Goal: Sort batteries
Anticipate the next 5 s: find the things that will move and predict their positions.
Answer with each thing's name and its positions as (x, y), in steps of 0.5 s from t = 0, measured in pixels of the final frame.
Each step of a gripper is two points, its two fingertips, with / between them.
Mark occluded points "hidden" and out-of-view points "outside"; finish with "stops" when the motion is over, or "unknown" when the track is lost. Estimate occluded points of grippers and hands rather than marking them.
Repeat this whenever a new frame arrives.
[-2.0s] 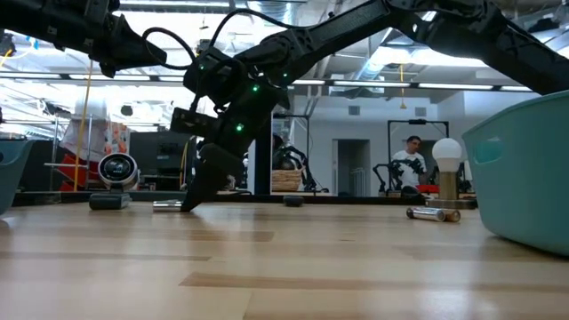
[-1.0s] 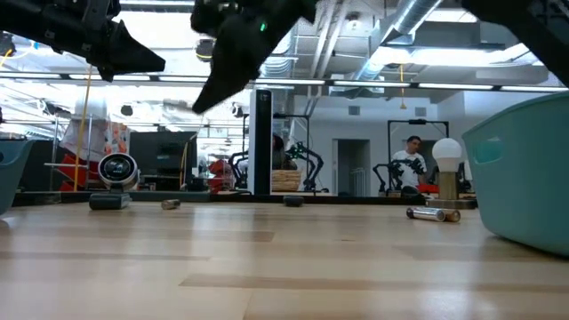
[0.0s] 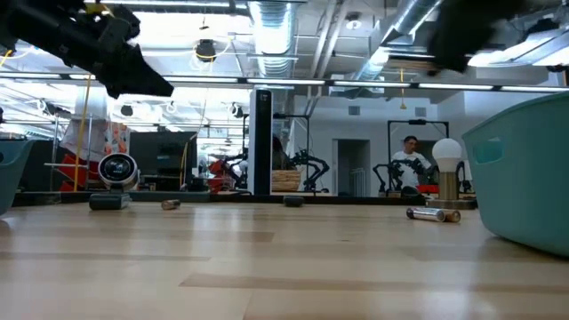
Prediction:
robot's left gripper: (171, 92)/(173, 89) (193, 104)/(194, 101) (208, 117)/(210, 115) (197, 143)/(201, 141) (181, 161)/(188, 158) (197, 173)/(203, 175) (174, 182)/(182, 187) (169, 185)/(178, 189) (174, 185)/(183, 189) (164, 183)/(179, 188) (163, 200)/(180, 205)
robot's right gripper: (426, 59)/(423, 65) outside outside (439, 71)/(437, 85) (358, 78)/(367, 81) (347, 81)/(356, 83) (355, 102)/(363, 101) (355, 102)/(363, 101) (355, 102)/(363, 101) (355, 102)/(363, 100) (359, 103)/(367, 101)

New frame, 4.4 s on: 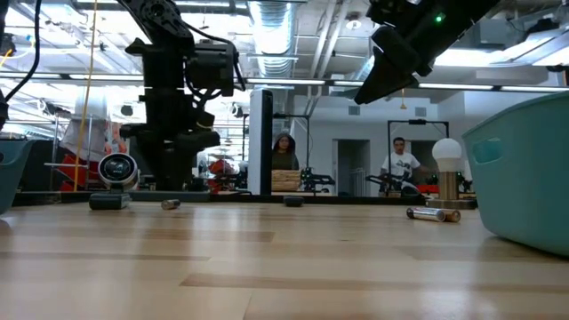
copper and black battery: (171, 204) (173, 204) (176, 204) (179, 204) (199, 168) (220, 131) (123, 82) hidden hidden hidden hidden
robot's left gripper: (163, 183)/(177, 188) (165, 192)/(181, 197) (166, 207)/(182, 213) (178, 212)/(181, 213) (197, 200)/(199, 201) (228, 144)/(229, 144) (132, 89)/(130, 88) outside outside outside (214, 55)/(211, 60)
robot's right gripper: (355, 101)/(363, 100) (359, 104)/(367, 102) (359, 103)/(367, 101) (359, 103)/(367, 101) (359, 103)/(367, 101) (358, 103)/(367, 100) (355, 99)/(364, 98) (353, 98)/(362, 97) (353, 98)/(362, 97) (353, 99)/(362, 98) (353, 62)/(360, 64)

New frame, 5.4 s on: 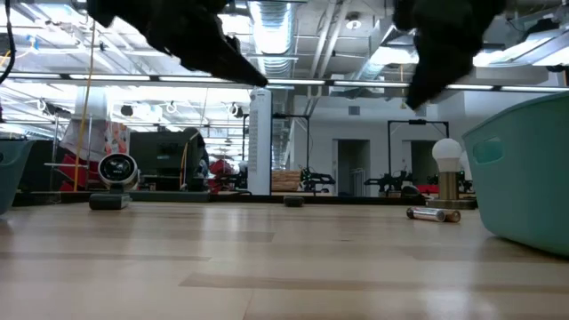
copper and black battery: (442, 214) (442, 214) (442, 214) (442, 214) (449, 215) (457, 215) (457, 215) (444, 209) (427, 201) (359, 170) (265, 142)
robot's left gripper: (266, 82)/(260, 80) (266, 95)/(257, 87) (267, 95)/(257, 85) (267, 95)/(258, 86) (267, 95)/(258, 86) (267, 96)/(258, 87) (268, 100)/(260, 92) (268, 100)/(261, 93) (268, 99)/(261, 92) (270, 85)/(269, 77) (222, 56)/(222, 49)
robot's right gripper: (400, 100)/(406, 105) (423, 160)/(430, 159) (425, 193)/(431, 192) (430, 204)/(437, 206) (437, 213)/(446, 214) (455, 220)/(457, 217) (459, 237)/(458, 234) (453, 229)/(453, 228) (435, 214)/(436, 213) (359, 176)/(359, 176) (269, 145)/(271, 145)

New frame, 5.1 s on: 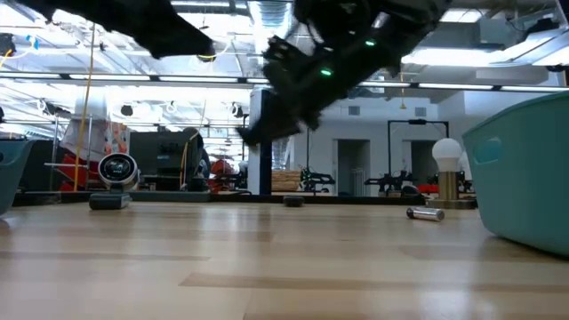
copper and black battery: (247, 138) (94, 78) hidden hidden hidden hidden hidden hidden hidden hidden hidden
robot's left gripper: (211, 50)/(212, 43) (165, 33)/(164, 20) (160, 29)/(157, 17) (160, 27)/(157, 15) (160, 32)/(156, 20) (159, 35)/(154, 24) (167, 42)/(163, 32) (203, 66)/(200, 59) (314, 110)/(309, 106) (393, 165)/(386, 166) (436, 196)/(431, 202)
robot's right gripper: (249, 144)/(250, 144) (96, 82)/(99, 84) outside outside outside/(33, 77) (69, 90)/(75, 92) (87, 114)/(88, 114) (247, 84)/(247, 84) (354, 48)/(354, 49) (373, 37)/(374, 38) (381, 23)/(381, 24)

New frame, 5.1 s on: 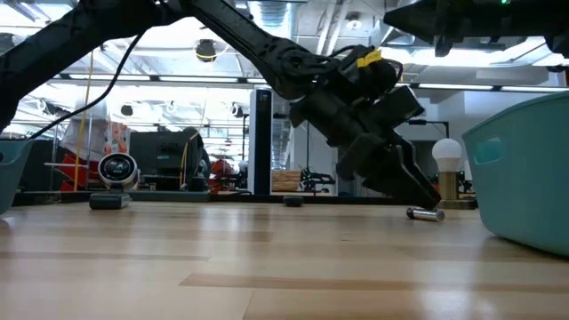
silver battery: (426, 214) (425, 214) (424, 214) (420, 193) (467, 118) (507, 92) (532, 76) hidden hidden hidden hidden
robot's left gripper: (436, 197)/(430, 204) (419, 226)/(416, 231) (409, 237)/(408, 238) (408, 203)/(408, 204) (475, 106)/(473, 105) (517, 75)/(515, 71) (505, 68)/(505, 55) (317, 25)/(317, 25) (189, 64)/(189, 64) (172, 83)/(172, 83) (168, 87)/(168, 87)
robot's right gripper: (383, 19)/(383, 19) (384, 18)/(384, 18) (384, 17)/(384, 18) (386, 15)/(386, 15) outside outside outside (400, 2)/(400, 2) (400, 26)/(400, 26) (436, 58)/(436, 58) (449, 70)/(449, 70)

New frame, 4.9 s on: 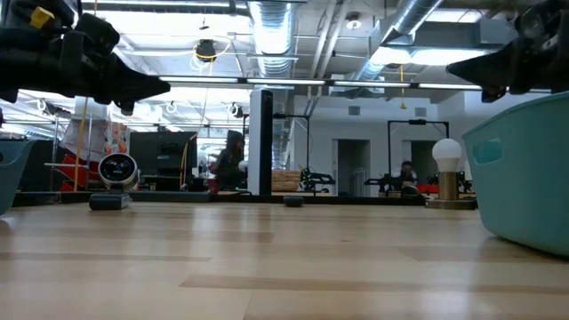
robot's left gripper: (169, 86)/(169, 86) (159, 83)/(159, 83) (150, 88)/(150, 88) (148, 94)/(148, 94) stops
robot's right gripper: (449, 65)/(449, 65) (449, 77)/(449, 77) (449, 78)/(449, 78) (441, 95)/(442, 96) stops

